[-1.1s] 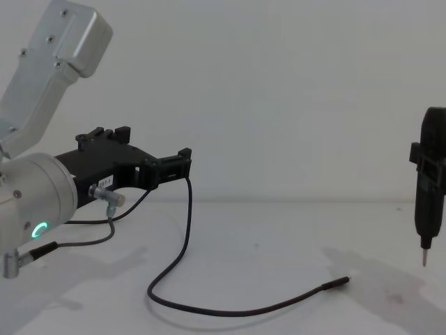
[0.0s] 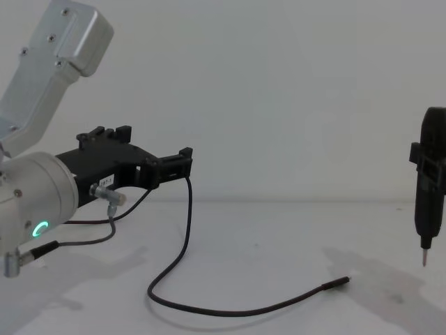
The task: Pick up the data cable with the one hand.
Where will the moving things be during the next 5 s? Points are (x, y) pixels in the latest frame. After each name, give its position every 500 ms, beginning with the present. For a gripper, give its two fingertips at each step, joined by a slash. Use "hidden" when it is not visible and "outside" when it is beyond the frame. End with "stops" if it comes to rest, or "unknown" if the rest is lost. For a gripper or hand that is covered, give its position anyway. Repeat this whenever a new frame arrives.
black data cable: (178, 259) (178, 259) (178, 259) (178, 259) (178, 259) (178, 259) (178, 259) (177, 258) (176, 257) (170, 251) (168, 247)
left gripper: (187, 155)/(124, 134) (220, 163)/(160, 134) (253, 190)/(199, 147) (266, 240)/(222, 182) (274, 270)/(231, 212) (283, 296)/(240, 238) (287, 309)/(246, 252) (285, 306)/(248, 257) (283, 304)/(251, 262) (272, 291)/(258, 271) (267, 281)/(262, 273)

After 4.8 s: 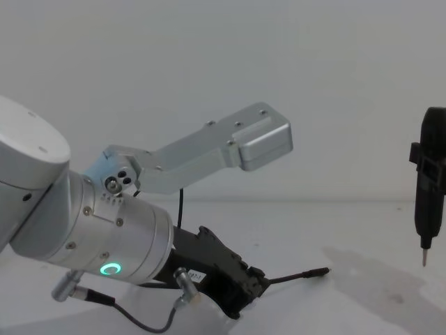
black data cable: (168, 248) (169, 245) (173, 229) (177, 215) (177, 203) (176, 198) stops
black voltage tester pen: (430, 179) (431, 175) (434, 134) (430, 90) (418, 65) (401, 61) (394, 61) (389, 61) stops
left gripper: (266, 285)/(261, 276) (269, 275)/(264, 268) (279, 234)/(274, 226) (276, 196)/(271, 187) (273, 178)/(268, 169) (272, 173)/(267, 163) stops
right gripper: (426, 165)/(415, 152) (427, 161)/(415, 148) (436, 110)/(424, 99) (439, 43)/(428, 36) (429, 13)/(418, 8) (411, 14)/(401, 9) (403, 16)/(393, 11) (397, 17)/(387, 12) stops

